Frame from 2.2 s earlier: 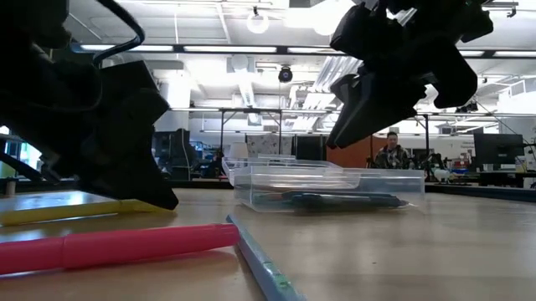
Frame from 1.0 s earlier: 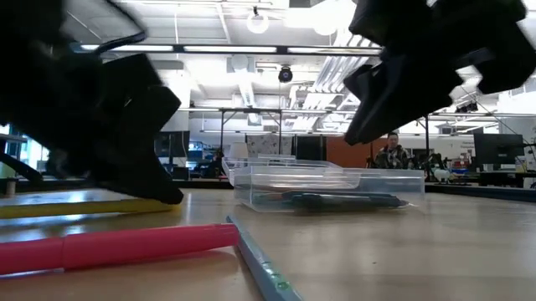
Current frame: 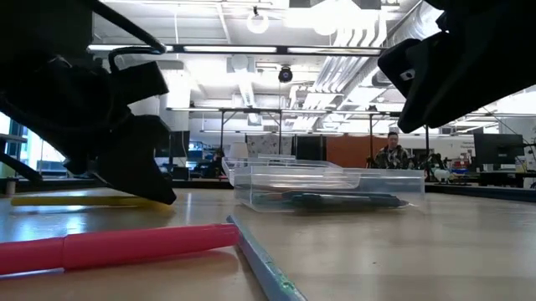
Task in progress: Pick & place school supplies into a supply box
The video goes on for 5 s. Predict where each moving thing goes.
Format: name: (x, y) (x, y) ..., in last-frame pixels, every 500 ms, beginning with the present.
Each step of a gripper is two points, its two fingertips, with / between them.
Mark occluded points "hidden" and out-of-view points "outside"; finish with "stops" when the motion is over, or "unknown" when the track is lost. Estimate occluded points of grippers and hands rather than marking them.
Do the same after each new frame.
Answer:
yellow marker: (91, 201) (105, 202) (107, 202) (107, 202) (107, 202) (105, 203) (108, 196) (156, 163) (204, 129) (296, 113) (309, 139)
robot's left gripper: (155, 204)/(163, 210) (185, 116)/(189, 119) (131, 152)/(123, 158) (130, 118)/(124, 110) (136, 134)/(130, 125) (148, 174)/(143, 172) (152, 209)/(148, 213) (154, 225)/(155, 227) (239, 141)/(241, 138) (350, 112)/(357, 109) (355, 149)/(363, 146)
robot's right gripper: (428, 124)/(410, 126) (418, 123)/(402, 124) (414, 121)/(398, 122) (408, 115)/(393, 117) (390, 111)/(378, 111) (389, 109)/(378, 110) (390, 109)/(378, 110) (390, 109)/(378, 110) (391, 107)/(380, 110) outside/(515, 109) (498, 90)/(471, 92)

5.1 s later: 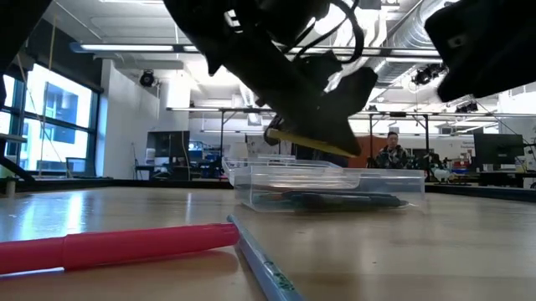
yellow marker: (312, 144) (310, 176) (310, 189) stops
pink marker: (113, 248) (113, 248) (113, 248) (113, 248) (113, 248) (113, 248) (113, 248) (113, 248) (113, 246) (114, 240) (115, 235)
light blue pen: (264, 265) (264, 265) (264, 265) (264, 265) (264, 265) (264, 265) (264, 265) (264, 265) (266, 265) (273, 265) (279, 265)
robot's left gripper: (348, 152)/(357, 150) (345, 134)/(366, 125) (293, 16)/(303, 1) outside (86, 50)/outside (135, 189)/(122, 174) (127, 238)/(111, 237) (93, 274)/(64, 277) outside (127, 299)/outside (177, 265)/(182, 285)
robot's right gripper: (480, 92)/(457, 94) (448, 93)/(430, 94) (413, 2)/(391, 15) (385, 58)/(364, 63) (379, 61)/(359, 65) (380, 60)/(360, 66) (380, 61)/(361, 66) (380, 61)/(361, 66) (393, 57)/(372, 65) stops

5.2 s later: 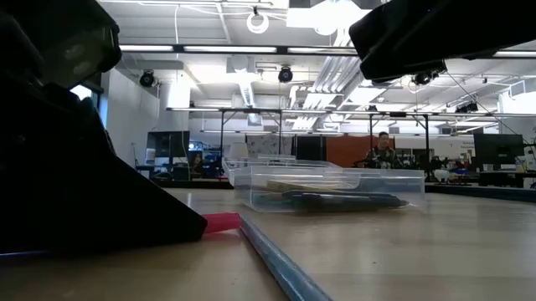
pink marker: (116, 232) (165, 212) (317, 112) (317, 157) (315, 172) (314, 187) stops
light blue pen: (281, 265) (324, 264) (371, 264) (363, 263) (363, 263) (364, 263) (365, 263) (363, 263) (360, 264) (341, 269) (322, 273)
robot's left gripper: (178, 273)/(186, 288) (226, 213)/(233, 213) (341, 117)/(349, 115) (332, 165)/(345, 161) (340, 148)/(355, 142) outside outside outside outside outside outside
robot's right gripper: (398, 57)/(375, 66) (414, 52)/(388, 63) (455, 86)/(424, 94) (428, 166)/(412, 161) (459, 119)/(429, 119) outside outside (400, 193)/(347, 183) (379, 244)/(336, 233) (409, 283)/(368, 274) (375, 283)/(367, 281)

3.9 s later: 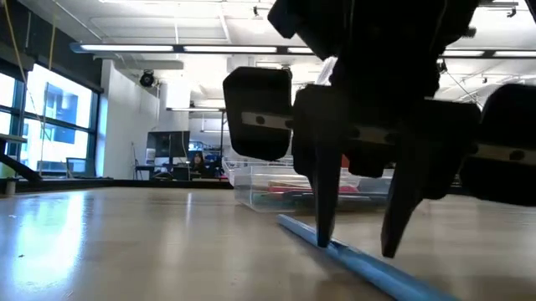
light blue pen: (363, 263) (345, 268) (326, 272) (291, 260) (233, 223) (174, 186) (184, 152) (233, 144) (310, 154) (323, 185) (322, 194)
robot's right gripper: (379, 238)/(334, 227) (402, 275)/(361, 265) (398, 285)/(395, 284) (335, 274)/(331, 273) (272, 234)/(269, 234) (192, 188)/(191, 187) (172, 167)/(171, 167) (236, 93)/(235, 93) (329, 144)/(328, 144) (316, 129)/(314, 129) (316, 104)/(314, 104)

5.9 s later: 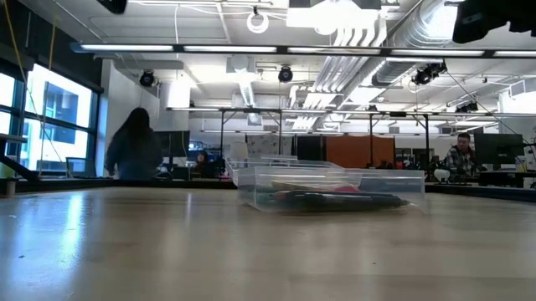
robot's left gripper: outside outside (113, 4)/outside (117, 73)/(96, 67) (115, 88)/(97, 74) (121, 89)/(107, 74) (129, 93)/(119, 79) stops
robot's right gripper: outside outside (466, 22)/(466, 22) (463, 46)/(462, 47) (455, 61)/(454, 61) stops

